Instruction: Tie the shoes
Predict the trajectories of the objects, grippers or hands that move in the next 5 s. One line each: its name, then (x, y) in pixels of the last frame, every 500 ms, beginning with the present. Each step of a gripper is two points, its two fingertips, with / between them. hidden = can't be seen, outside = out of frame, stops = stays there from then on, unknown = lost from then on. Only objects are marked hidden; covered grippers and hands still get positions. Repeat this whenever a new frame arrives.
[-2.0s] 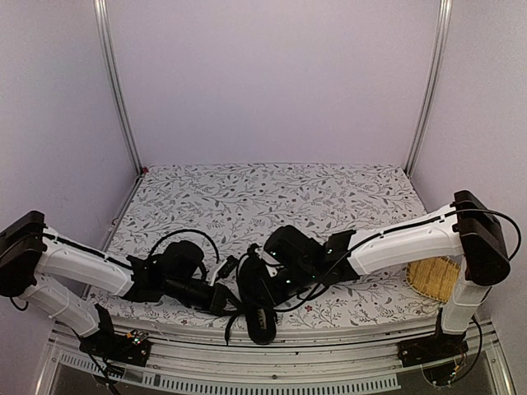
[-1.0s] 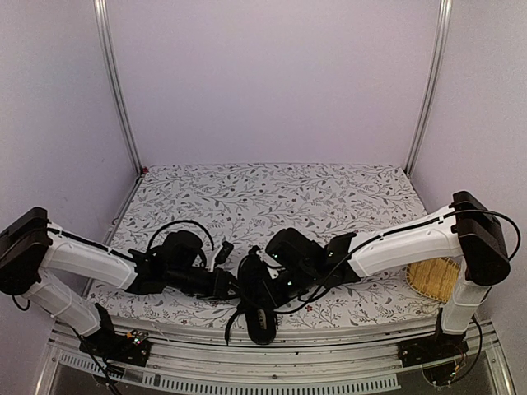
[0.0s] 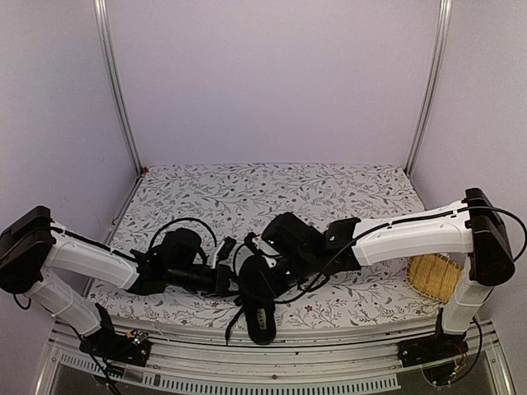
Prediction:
robot's left gripper: (249, 289)/(249, 289) (248, 288)/(249, 288) (245, 288)/(245, 288) (241, 290)/(244, 290) (237, 298)/(242, 297) (237, 284)/(244, 283) (245, 294)/(253, 293) (254, 296)/(254, 296) (256, 289)/(256, 289) (255, 289)/(255, 289) (252, 290)/(252, 290)
robot's right gripper: (257, 288)/(258, 288) (253, 293)/(253, 293) (250, 295)/(251, 295) (250, 298)/(251, 297) (252, 300)/(253, 300) (258, 300)/(258, 300) (259, 302)/(259, 301) (259, 302)/(259, 302) (261, 302)/(261, 302) (257, 294)/(258, 294) (251, 294)/(252, 294)

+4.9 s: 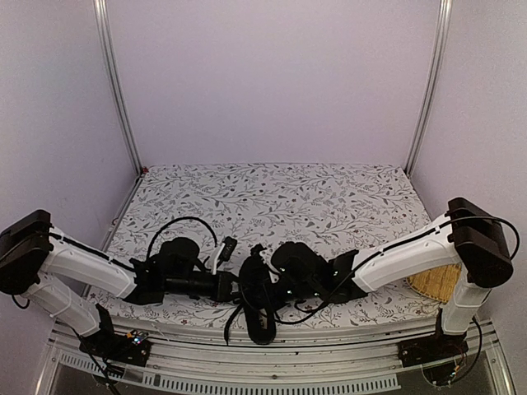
robot's left gripper: (252, 289)/(253, 289) (251, 293)/(251, 293) (232, 278)/(240, 277) (238, 293)/(244, 292) (244, 288)/(249, 287) (248, 288)/(253, 287) (254, 288)/(255, 287) (253, 288)/(253, 288) (250, 288)/(250, 288) stops
robot's right gripper: (253, 296)/(254, 296) (251, 294)/(252, 294) (254, 293)/(254, 293) (253, 293)/(254, 293) (253, 293)/(254, 293) (253, 294)/(254, 293) (254, 294)/(254, 293) (256, 292)/(258, 292) (265, 288)/(278, 282) (237, 282)/(255, 274) (251, 281)/(252, 280)

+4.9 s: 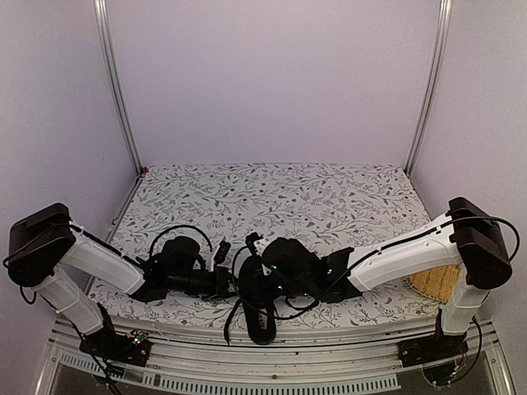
robot's left gripper: (248, 289)/(248, 289) (242, 290)/(242, 290) (229, 294)/(229, 294) (221, 284)/(235, 283) (249, 275)/(258, 284) (259, 284)/(263, 291) (261, 288)/(261, 288) (258, 291)/(258, 291) (255, 289)/(256, 290) (259, 285)/(263, 289) (258, 290)/(260, 293)
robot's right gripper: (247, 281)/(248, 281) (273, 278)/(274, 278) (281, 278)/(282, 278) (275, 275)/(290, 273) (276, 287)/(287, 285) (264, 289)/(272, 289) (263, 290)/(271, 290) (261, 288)/(267, 288) (264, 291)/(272, 292) (274, 283)/(283, 284) (274, 284)/(284, 285)

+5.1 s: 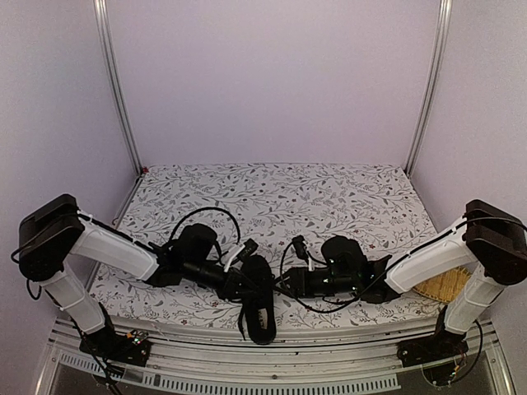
robot's left gripper: (259, 292)/(259, 292) (255, 293)/(255, 293) (255, 292)/(255, 292) (255, 292)/(255, 292) (254, 291)/(255, 292) (244, 285)/(250, 290) (233, 291)/(242, 292) (236, 295)/(244, 294) (241, 293)/(246, 293) (244, 293)/(244, 293) (231, 293)/(231, 293)
robot's right gripper: (271, 285)/(281, 286) (265, 290)/(272, 290) (259, 289)/(264, 289) (258, 290)/(261, 291) (266, 288)/(266, 288) (279, 289)/(279, 289) (287, 288)/(288, 288) (286, 285)/(300, 287) (260, 275)/(276, 276) (268, 280)/(269, 280) (284, 278)/(284, 278)

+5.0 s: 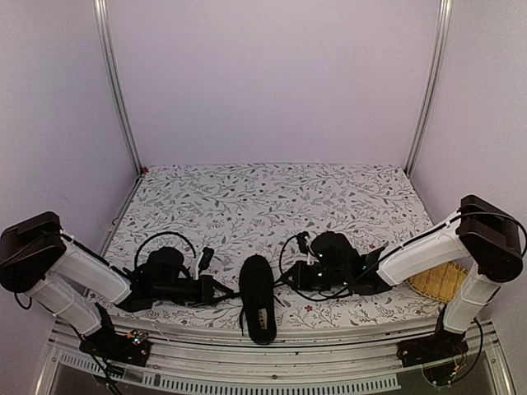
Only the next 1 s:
robot's left gripper: (232, 293)/(232, 293) (216, 299)/(216, 299) (217, 282)/(231, 281)
robot's right gripper: (283, 277)/(284, 277) (295, 276)/(296, 277) (282, 265)/(303, 266)

